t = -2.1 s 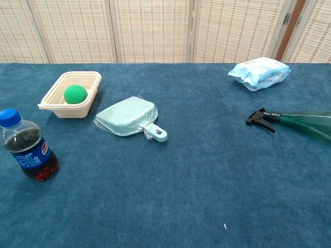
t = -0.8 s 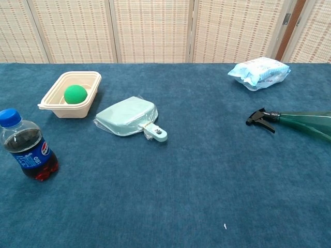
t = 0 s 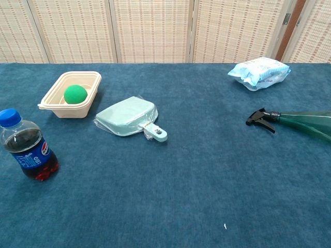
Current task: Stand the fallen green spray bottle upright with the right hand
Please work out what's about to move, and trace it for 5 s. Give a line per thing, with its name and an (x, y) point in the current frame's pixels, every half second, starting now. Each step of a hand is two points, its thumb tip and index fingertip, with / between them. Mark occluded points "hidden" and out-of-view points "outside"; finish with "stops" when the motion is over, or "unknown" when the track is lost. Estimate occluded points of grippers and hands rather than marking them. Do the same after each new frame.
right robot hand: outside outside outside outside (330, 122)/(321, 92) (328, 125)/(307, 96) (319, 129)/(294, 101) (314, 134)/(290, 107) (313, 135)/(289, 109) stops

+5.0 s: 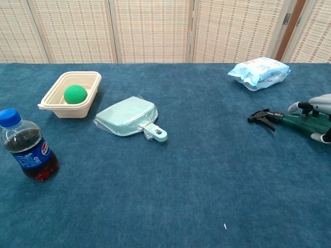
green spray bottle: (307, 125) (305, 123) (305, 117) (305, 104) (309, 89) (311, 83) (320, 79) (322, 82) (317, 91) (315, 94) (293, 98)
right robot hand: (311, 136)/(289, 111) (309, 134)/(287, 110) (309, 128)/(287, 103) (307, 115)/(286, 86) (313, 101)/(293, 65) (310, 95)/(293, 54) (316, 83)/(308, 38) (320, 81)/(319, 35) (317, 84)/(328, 39) (326, 81)/(330, 38) (298, 91)/(309, 45)

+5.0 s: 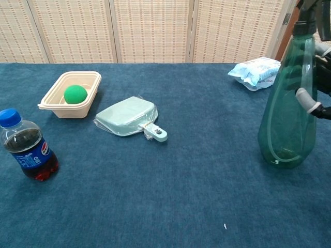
green spray bottle: (293, 98) (285, 105) (294, 111) (302, 116) (306, 118) (310, 120) (312, 121) (309, 119) (306, 117) stops
right robot hand: (298, 91)/(309, 45) (291, 101)/(300, 57) (301, 112)/(307, 67) (310, 120)/(304, 72) (316, 123)/(312, 71) (322, 124)/(320, 71) (321, 128)/(324, 71) (327, 136)/(330, 80) (327, 142)/(330, 90) outside outside

